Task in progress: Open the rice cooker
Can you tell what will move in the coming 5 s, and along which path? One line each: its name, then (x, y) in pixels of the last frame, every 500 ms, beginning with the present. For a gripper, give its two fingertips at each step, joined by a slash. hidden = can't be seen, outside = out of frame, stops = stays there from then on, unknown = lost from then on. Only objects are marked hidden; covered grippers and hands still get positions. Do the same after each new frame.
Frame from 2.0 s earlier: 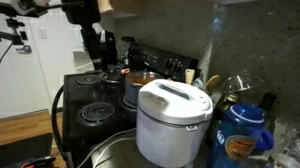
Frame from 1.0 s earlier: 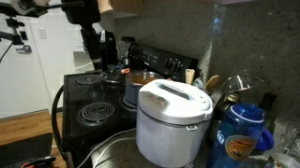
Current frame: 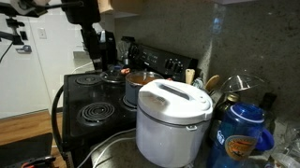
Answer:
white rice cooker lid: (175, 100) (175, 100) (175, 100) (175, 100) (175, 100) (175, 100) (175, 100) (175, 100) (175, 100) (175, 100) (178, 93)
gripper: (100, 69)/(95, 56) (116, 78)/(114, 66) (144, 90)/(147, 77) (161, 88)/(166, 75) (179, 87)/(185, 73) (179, 87)/(185, 73) (177, 92)/(183, 78) (173, 94)/(180, 82) (176, 93)/(181, 86) (177, 92)/(181, 86) (178, 85)/(181, 81)

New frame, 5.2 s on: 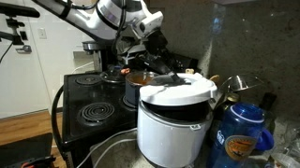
white rice cooker lid: (179, 90) (178, 79) (177, 69) (178, 69) (179, 71) (180, 99) (180, 104) stops
gripper: (178, 81)/(180, 77) (174, 69)/(176, 68) (172, 63)/(174, 63) (171, 60)/(173, 61) (173, 64)/(176, 65) (182, 74)/(185, 73) (183, 81)/(190, 76) (174, 83)/(183, 76) (168, 79)/(175, 71) (164, 75)/(167, 68) (150, 73)/(151, 66)

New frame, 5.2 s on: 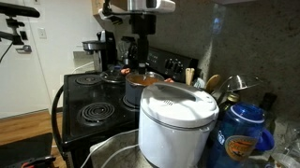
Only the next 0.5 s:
gripper: (143, 74)/(143, 66) (134, 74)/(133, 67)

